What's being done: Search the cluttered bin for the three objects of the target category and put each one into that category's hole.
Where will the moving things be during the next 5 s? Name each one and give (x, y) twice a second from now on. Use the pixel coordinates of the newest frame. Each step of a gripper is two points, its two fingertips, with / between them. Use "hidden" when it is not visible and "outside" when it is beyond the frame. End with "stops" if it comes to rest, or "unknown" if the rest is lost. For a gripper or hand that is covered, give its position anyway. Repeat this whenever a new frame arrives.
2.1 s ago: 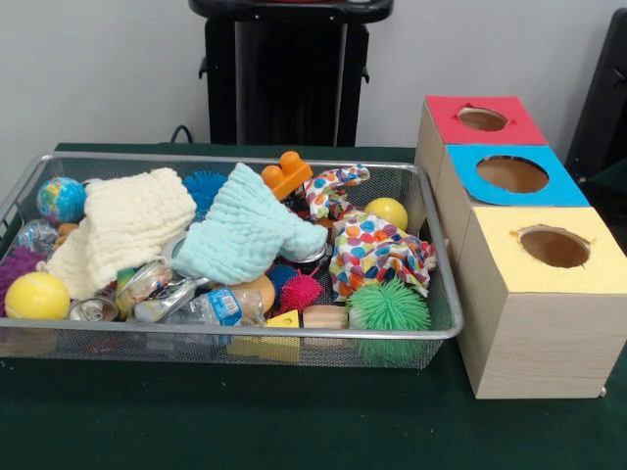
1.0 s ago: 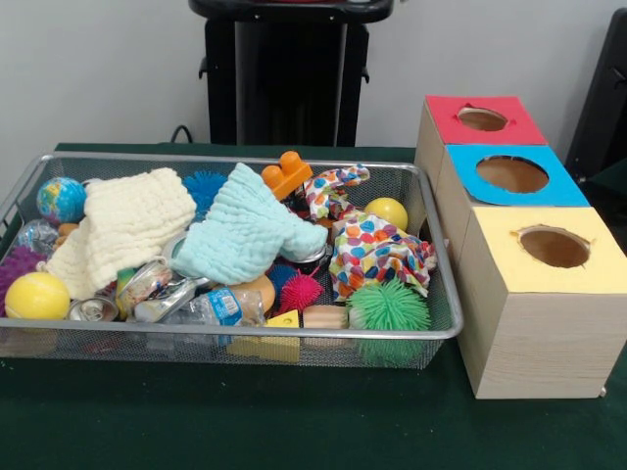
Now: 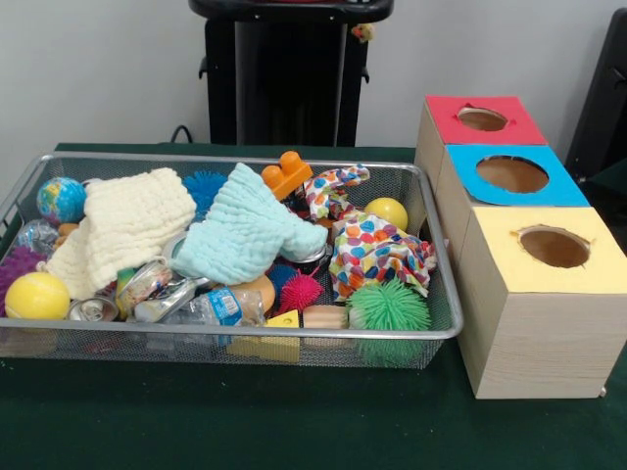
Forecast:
small yellow plush duck: (362, 31) (376, 27) (397, 13) (410, 1) hidden hidden hidden hidden hidden hidden hidden
gripper: (360, 25)/(360, 25) (373, 24)/(373, 24) (397, 6)/(397, 6) outside outside outside outside outside outside outside outside

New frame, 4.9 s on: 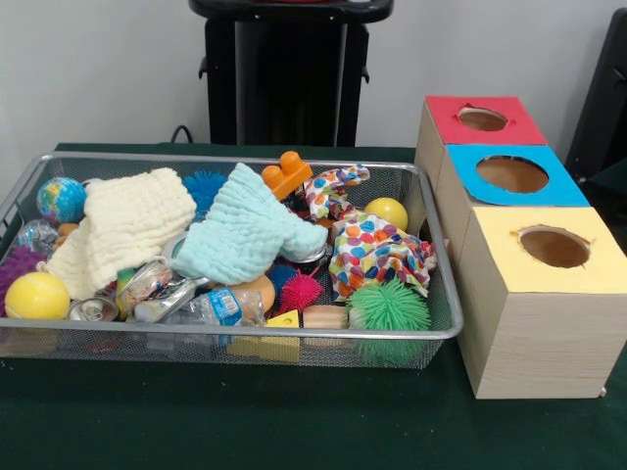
small yellow plush duck: hidden hidden hidden (578, 13) (543, 40) (519, 62) (515, 67) (513, 67) (510, 71) (494, 77) (488, 80)
gripper: outside outside outside outside (539, 38)/(539, 38) (517, 59)/(517, 59) (514, 63)/(514, 63) (512, 64)/(512, 64) (509, 66)/(509, 66) (492, 73)/(492, 73) (483, 77)/(483, 77)

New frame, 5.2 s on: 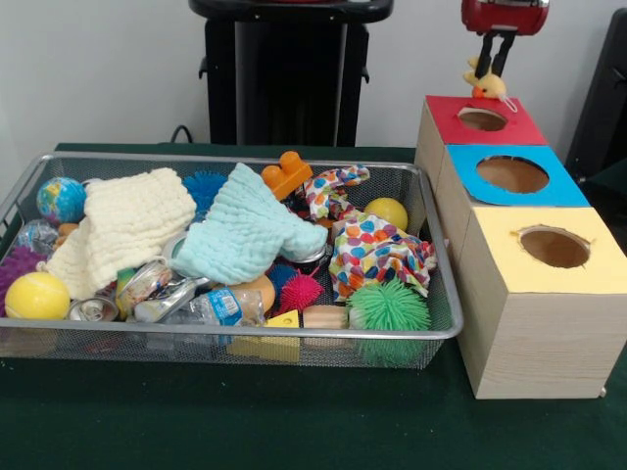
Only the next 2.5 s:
small yellow plush duck: (486, 81) (489, 79) (497, 60) (510, 34) (512, 29) (494, 48)
gripper: (483, 78)/(483, 78) (486, 76)/(485, 76) (497, 60)/(496, 60) (506, 20)/(506, 20) (511, 18)/(511, 18) (488, 45)/(488, 45)

